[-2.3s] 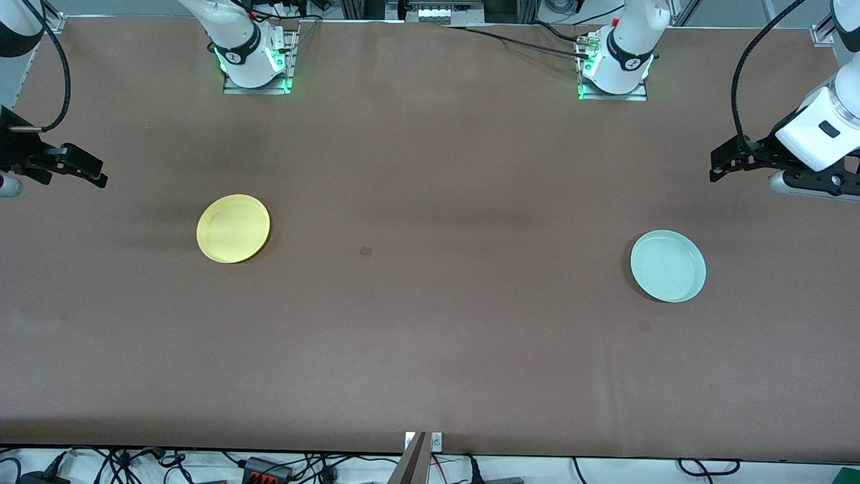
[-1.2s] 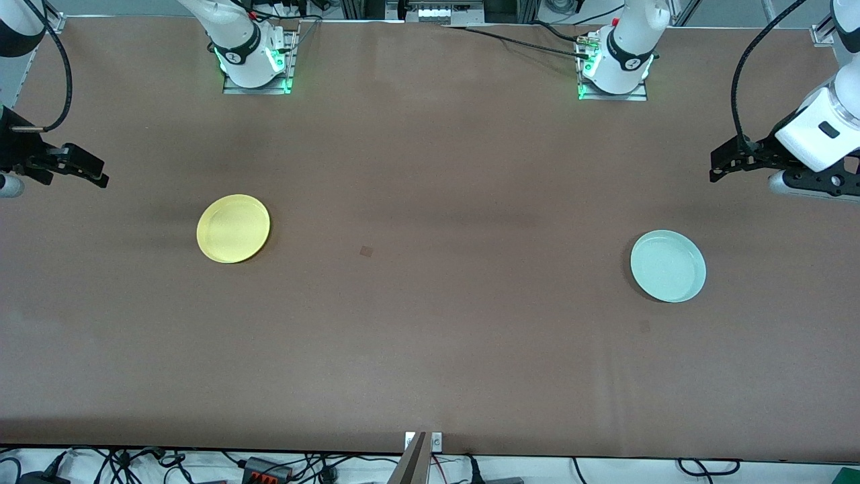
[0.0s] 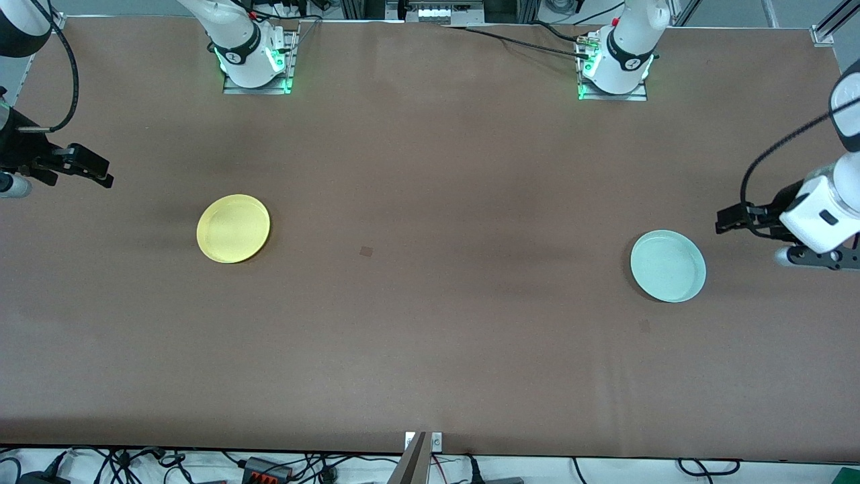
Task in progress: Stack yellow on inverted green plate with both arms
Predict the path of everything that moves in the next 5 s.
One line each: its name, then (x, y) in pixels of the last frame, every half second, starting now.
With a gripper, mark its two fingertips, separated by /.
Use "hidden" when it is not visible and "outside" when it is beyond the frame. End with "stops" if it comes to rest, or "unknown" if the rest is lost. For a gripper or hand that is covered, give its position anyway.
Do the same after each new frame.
pale green plate: (668, 266) (668, 266) (668, 266) (668, 266) (668, 266) (670, 270) (675, 278) (674, 283) (627, 266) (581, 248) (551, 238)
robot's left gripper: (719, 228)/(769, 232) (725, 246)/(768, 245) (709, 256)/(745, 258) (700, 262)/(730, 266) (694, 266)/(712, 268) (700, 270)/(703, 271) (719, 290)/(720, 291) (718, 290)/(720, 290) (659, 255)/(660, 254) (602, 227)/(604, 227) (570, 214)/(571, 213)
robot's right gripper: (57, 181)/(108, 183) (59, 181)/(110, 183) (68, 181)/(117, 183) (88, 185)/(135, 186) (131, 207)/(171, 208) (162, 217)/(196, 218) (178, 221)/(210, 222) (190, 221)/(209, 221) (198, 221)/(205, 221) (200, 221)/(201, 221) (183, 212)/(184, 212)

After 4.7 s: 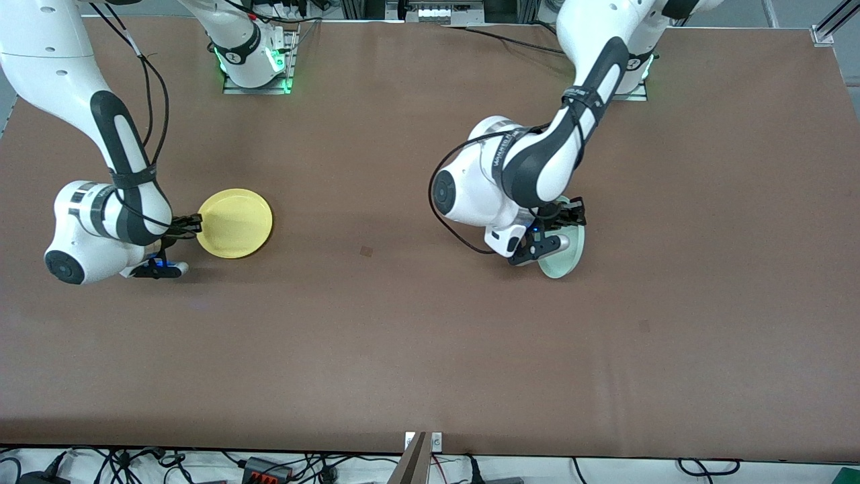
yellow plate: (235, 223) (219, 220) (235, 231) (241, 233) (241, 235) (264, 236) (328, 240) (409, 250) (445, 243) (479, 236) (492, 235)
pale green plate: (560, 241) (545, 236) (540, 234) (528, 231) (497, 236) (495, 247) stops
robot's left gripper: (582, 221)/(583, 220) (559, 210)/(560, 209) (555, 209)/(555, 209) (533, 209)/(542, 201) (451, 219)/(485, 206) (438, 206)/(477, 194) (512, 227)/(559, 216) (584, 242)/(636, 235) (650, 230)/(704, 231) (681, 201)/(734, 208) (711, 189)/(765, 194)
robot's right gripper: (197, 217)/(198, 217) (176, 214)/(177, 214) (199, 225)/(200, 225) (205, 226)/(205, 226) (204, 227)/(205, 227) (215, 229)/(216, 229) (295, 234)/(296, 234) (372, 240)/(373, 240) (423, 232)/(423, 232) (451, 220)/(452, 220) (458, 220)/(459, 221)

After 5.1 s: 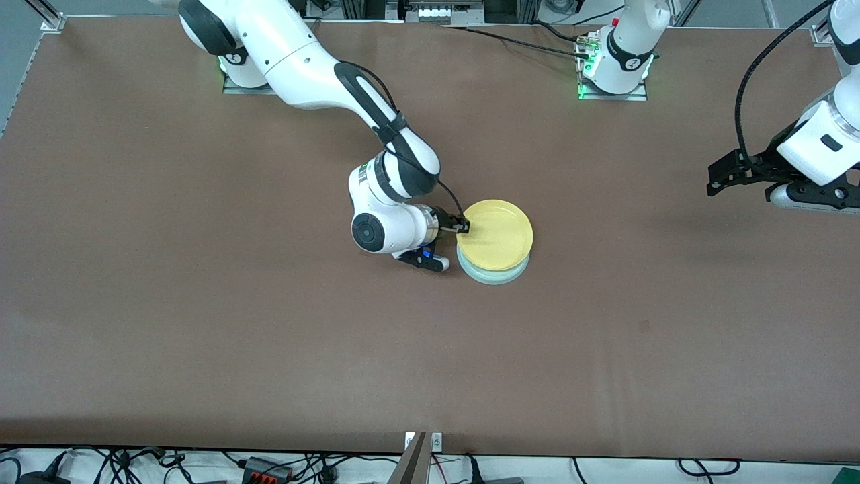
robot's right gripper: (460, 219)/(461, 220) (461, 222)/(462, 223) (457, 226)/(464, 227) (420, 240)/(451, 248) (323, 247)/(362, 254) (221, 261)/(262, 269) (145, 257)/(191, 267) (74, 232)/(122, 241) (32, 209)/(85, 215) (38, 200)/(91, 204) (50, 188)/(102, 192)

